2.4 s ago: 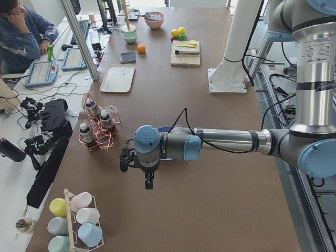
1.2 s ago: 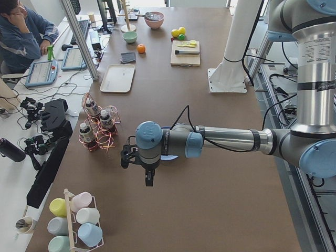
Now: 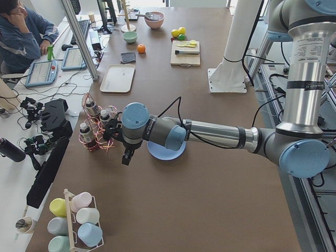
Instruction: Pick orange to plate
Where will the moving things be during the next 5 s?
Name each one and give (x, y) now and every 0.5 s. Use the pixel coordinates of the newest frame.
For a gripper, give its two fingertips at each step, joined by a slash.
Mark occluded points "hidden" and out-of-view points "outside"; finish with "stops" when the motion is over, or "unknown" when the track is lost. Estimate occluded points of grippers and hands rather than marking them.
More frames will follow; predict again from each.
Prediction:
blue plate: (166, 143) (166, 143) (166, 143) (166, 143) (166, 143) (165, 138) (164, 125) (161, 100) (158, 74) (158, 75) (159, 77)
left gripper: (125, 165)/(127, 161) (135, 167)/(137, 164) (144, 169)/(146, 165) (149, 168)/(150, 164) (153, 167)/(155, 163) (154, 161)/(156, 157) (154, 148)/(155, 145) (157, 119)/(157, 116) (159, 89)/(159, 87) stops

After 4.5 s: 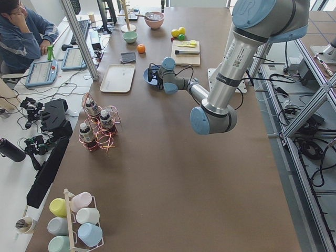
left gripper: (160, 89)/(160, 87) (159, 88)/(159, 85) (151, 102)/(152, 99) (137, 127)/(138, 124) (127, 150)/(129, 147) (130, 167)/(133, 164) (133, 184)/(136, 181) (134, 190)/(137, 187) stops
right gripper: (163, 13)/(163, 11) (163, 13)/(163, 11) (159, 17)/(159, 16) (153, 26)/(153, 24) (148, 34)/(148, 31) (145, 40)/(145, 37) (141, 46)/(142, 43) (140, 49)/(141, 45) (141, 50)/(141, 46) stops

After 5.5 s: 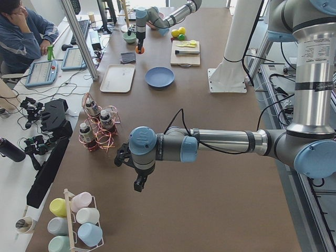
orange: (140, 50) (148, 61) (157, 73) (159, 76) stops
left gripper: (138, 192)/(141, 188) (138, 192)/(142, 188) (139, 192)/(143, 188) (140, 192)/(144, 189) (142, 194)/(145, 191) (143, 195)/(146, 191) stops
right gripper: (139, 52)/(141, 48) (147, 64)/(149, 60) (155, 76)/(158, 72) (154, 74)/(158, 69) (150, 67)/(154, 60) (152, 40)/(155, 35) (154, 18)/(155, 16) outside outside outside outside

